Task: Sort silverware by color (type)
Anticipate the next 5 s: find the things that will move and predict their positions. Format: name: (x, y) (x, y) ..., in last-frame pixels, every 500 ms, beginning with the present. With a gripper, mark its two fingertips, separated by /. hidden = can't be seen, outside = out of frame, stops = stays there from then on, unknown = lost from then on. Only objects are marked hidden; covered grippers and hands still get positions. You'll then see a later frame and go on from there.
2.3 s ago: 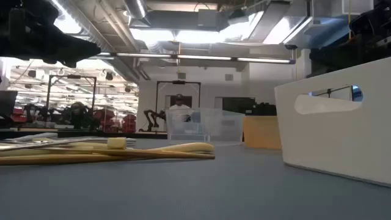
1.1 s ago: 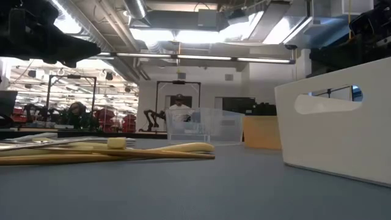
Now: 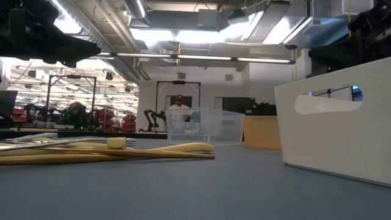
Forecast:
robot's right gripper: (311, 54)/(309, 55) (314, 47)/(302, 64) (319, 30)/(303, 51) (312, 18)/(298, 39) (286, 13)/(274, 30) (243, 35)/(235, 44) (207, 49)/(202, 54) (210, 76)/(196, 79) (202, 101)/(185, 102) (198, 119)/(180, 119) (200, 109)/(183, 106)

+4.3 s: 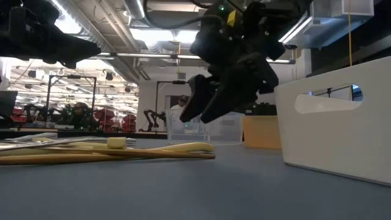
cream-handled knife: (171, 149) (171, 149) (171, 149) (171, 149) (171, 149) (171, 149) (173, 149) (176, 149) (182, 148) (197, 139) (213, 128)
robot's right gripper: (201, 120)/(182, 120) (200, 119)/(182, 118) (196, 108)/(181, 103) (203, 148)/(186, 138) (205, 157)/(187, 146) (205, 156)/(193, 151) (202, 155)/(196, 153) (201, 155)/(197, 153) (204, 152)/(201, 151) (227, 134)/(224, 133) (246, 124)/(243, 124)

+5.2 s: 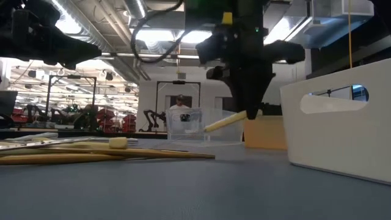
cream-handled knife: (219, 124) (232, 96) (246, 73) (243, 70) (238, 82) (232, 95) (226, 109) (221, 113) (218, 119) (215, 119) (215, 119)
robot's right gripper: (248, 117)/(245, 117) (261, 90)/(258, 91) (272, 70)/(269, 70) (270, 67)/(267, 68) (263, 77)/(261, 77) (253, 91)/(251, 91) (246, 102)/(244, 102) (243, 110)/(241, 109) (241, 112)/(239, 111) stops

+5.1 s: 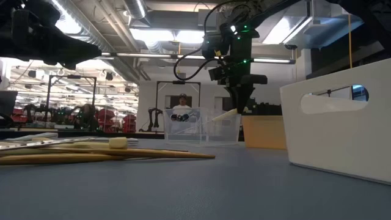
robot's left gripper: (101, 52)/(99, 50) (101, 52)/(99, 50) (101, 52)/(99, 50) (101, 51)/(99, 47) (104, 38)/(101, 32) (114, 38)/(112, 32) (147, 26)/(148, 20) (156, 53)/(159, 49) (113, 95)/(118, 93) (99, 129)/(103, 129) (103, 134)/(107, 135)
robot's right gripper: (239, 112)/(237, 111) (240, 112)/(235, 111) (241, 112)/(235, 111) (249, 91)/(244, 90) (262, 54)/(259, 54) (284, 26)/(280, 30) (307, 12)/(303, 17) (309, 50)/(303, 56) (305, 50)/(298, 58) stops

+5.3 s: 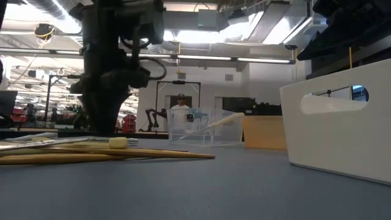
silver metal knife: (86, 141) (86, 141) (88, 141) (95, 139) (127, 113) (167, 85) (198, 62) (204, 55) stops
cream-handled utensil: (115, 144) (115, 144) (118, 144) (125, 144) stops
robot's left gripper: (103, 136)/(108, 136) (99, 147)/(104, 148) (103, 147)/(104, 148) (111, 144)/(112, 144) (148, 117)/(149, 117) (192, 76)/(192, 75) (214, 52)/(215, 51) (215, 47)/(216, 47) stops
robot's right gripper: (306, 50)/(299, 58) (306, 50)/(299, 58) (306, 50)/(299, 58) (306, 50)/(299, 58) (299, 37)/(294, 49) (275, 20)/(273, 34) (243, 20)/(244, 34) (227, 26)/(230, 41) (215, 26)/(220, 40) (214, 29)/(219, 42) (216, 33)/(217, 38)

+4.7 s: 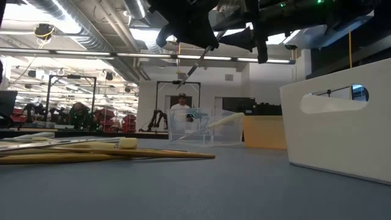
silver metal knife: (204, 55) (203, 59) (204, 61) (206, 65) (209, 66) (228, 61) (248, 60) (265, 69) (278, 81) (282, 99) (283, 110)
robot's right gripper: (215, 31)/(218, 40) (216, 34)/(217, 36) (216, 34)/(217, 35) (216, 35)/(217, 36) (218, 34)/(218, 35) (233, 27)/(234, 28) (253, 19)/(254, 20) (275, 33)/(275, 33) (275, 56)/(276, 56) (284, 81)/(284, 81) (279, 101)/(280, 101)

